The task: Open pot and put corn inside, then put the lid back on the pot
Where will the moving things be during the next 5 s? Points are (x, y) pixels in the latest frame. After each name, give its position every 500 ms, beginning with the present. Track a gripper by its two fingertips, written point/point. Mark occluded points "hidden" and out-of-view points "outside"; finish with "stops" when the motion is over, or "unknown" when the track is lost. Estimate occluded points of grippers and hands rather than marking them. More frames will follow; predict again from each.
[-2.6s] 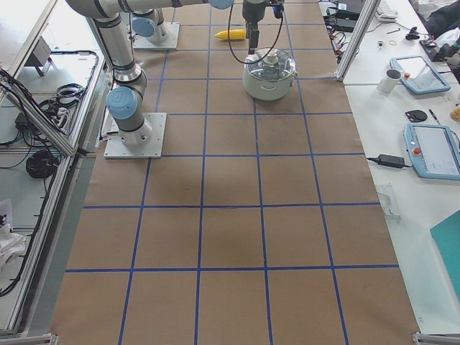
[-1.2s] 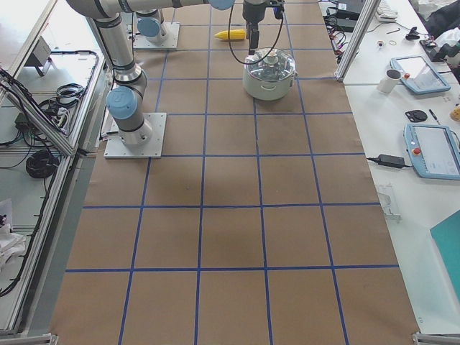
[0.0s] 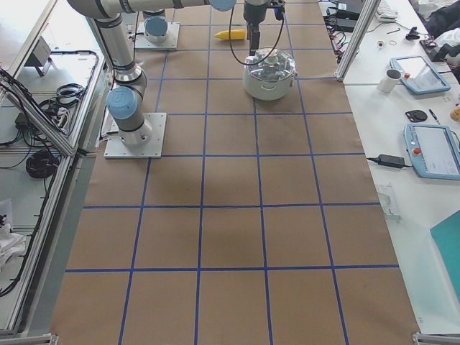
glass pot lid: (270, 64) (270, 64) (270, 64) (270, 64) (270, 64) (270, 64) (269, 64) (265, 58) (261, 52) (255, 52) (248, 55)
yellow corn cob: (231, 34) (231, 34) (231, 34) (231, 34) (231, 34) (231, 34) hidden hidden (228, 25) (232, 27) (240, 31)
robot's left gripper: outside/(244, 3) (239, 9)/(242, 16) (238, 25)/(240, 33) (237, 32)/(238, 40) (237, 34)/(238, 41) (238, 35)/(238, 38) (235, 31)/(235, 34) (233, 30)/(234, 32) (233, 29)/(233, 31) (240, 22)/(240, 25) (249, 25)/(250, 28)
robot's right gripper: (250, 42)/(252, 56) (255, 46)/(258, 60) (264, 52)/(267, 66) (272, 45)/(274, 58) (272, 50)/(272, 62) (275, 53)/(275, 65) (275, 56)/(275, 65) (275, 56)/(275, 63) (270, 45)/(271, 52) (253, 41)/(254, 47) (250, 45)/(252, 52)

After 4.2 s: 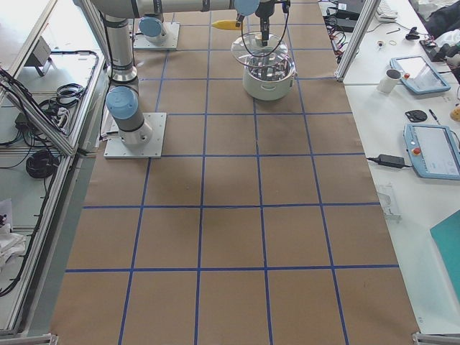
glass pot lid: (259, 50) (252, 53) (244, 57) (244, 57) (244, 57) (244, 57) (244, 57) (244, 57) (248, 56) (259, 55) (265, 56)
yellow corn cob: (228, 25) (235, 29) (243, 33) (256, 40) (265, 45) (270, 49) (276, 52) (275, 63) (270, 76) stops
robot's left gripper: (235, 27)/(236, 30) (244, 19)/(245, 22) (252, 34)/(253, 37) (263, 43)/(263, 46) (275, 46)/(276, 48) (281, 49)/(282, 52) (286, 51)/(287, 54) (286, 50)/(288, 55) (287, 44)/(290, 52) (284, 17)/(288, 24) outside
robot's right gripper: (265, 41)/(265, 48) (250, 43)/(252, 50) (250, 46)/(252, 53) (251, 46)/(252, 53) (250, 47)/(252, 53) (250, 46)/(251, 53) (250, 46)/(252, 53) (250, 46)/(252, 53) (250, 46)/(252, 53) (259, 45)/(260, 51) (275, 44)/(276, 50)

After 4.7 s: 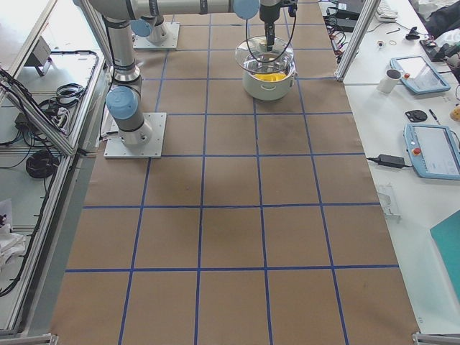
glass pot lid: (264, 55) (266, 57) (268, 59) (270, 62) stops
robot's left gripper: outside/(282, 7) outside outside outside/(250, 0) stops
robot's right gripper: (269, 45)/(270, 52) (276, 45)/(277, 51) (276, 52)/(277, 58) (274, 56)/(274, 62) (273, 57)/(273, 63) (274, 57)/(274, 63) (274, 57)/(275, 63) (274, 57)/(274, 63) (273, 58)/(274, 65) (273, 52)/(273, 64) (266, 41)/(266, 54)

